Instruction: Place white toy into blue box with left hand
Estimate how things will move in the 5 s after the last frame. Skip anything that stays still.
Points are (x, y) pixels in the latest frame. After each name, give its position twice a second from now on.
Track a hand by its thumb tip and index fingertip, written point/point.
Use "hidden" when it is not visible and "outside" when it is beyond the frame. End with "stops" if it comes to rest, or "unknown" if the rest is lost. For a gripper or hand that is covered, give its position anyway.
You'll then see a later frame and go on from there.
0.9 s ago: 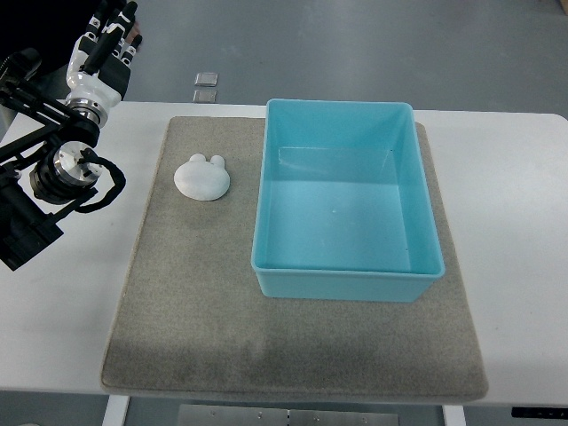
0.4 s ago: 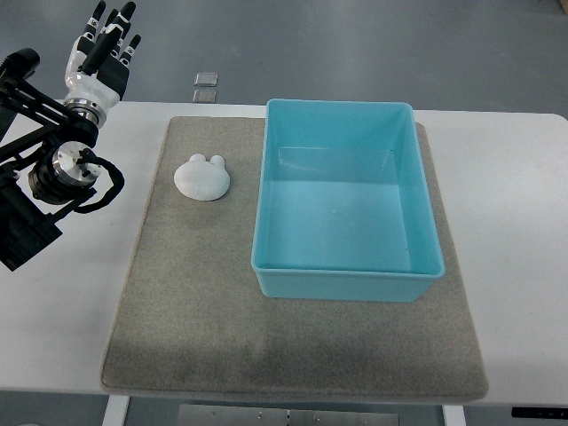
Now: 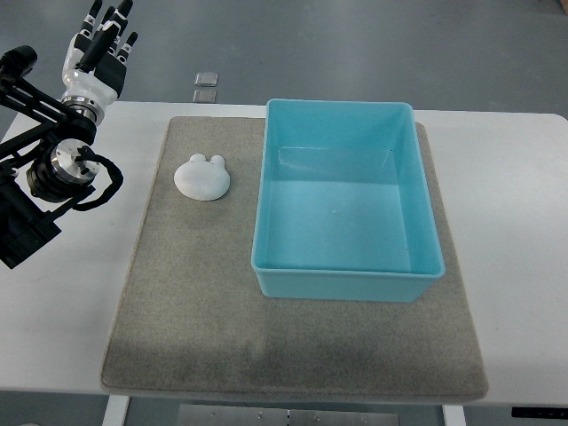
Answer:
left robot hand: (130, 1)/(99, 0) (118, 8)/(87, 5) (128, 5)/(96, 3) (139, 2)/(106, 0) (157, 44)/(137, 10) (177, 94)/(171, 22) (170, 159)/(190, 86) (187, 195)/(218, 129) (189, 205)/(226, 151) (193, 201)/(223, 163) (189, 196)/(210, 171)

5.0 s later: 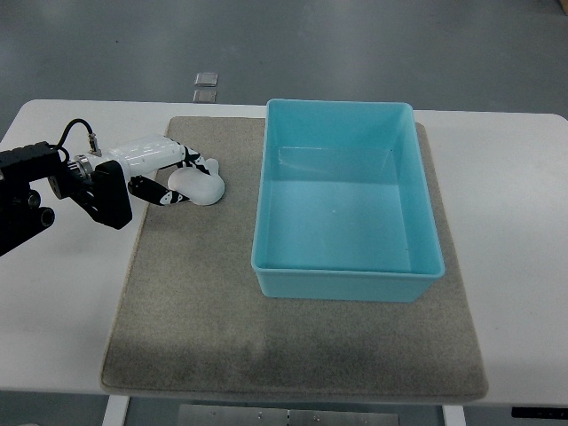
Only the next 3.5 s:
white bunny toy: (197, 183) (216, 116) (296, 116) (341, 216) (357, 237) (350, 234) stops
left robot hand: (188, 199)/(209, 174) (210, 131)/(226, 102) (287, 130)/(308, 98) (330, 226)/(356, 204) (318, 242)/(379, 178) (303, 125)/(306, 33) (184, 0)/(129, 0) (156, 20)/(128, 20)

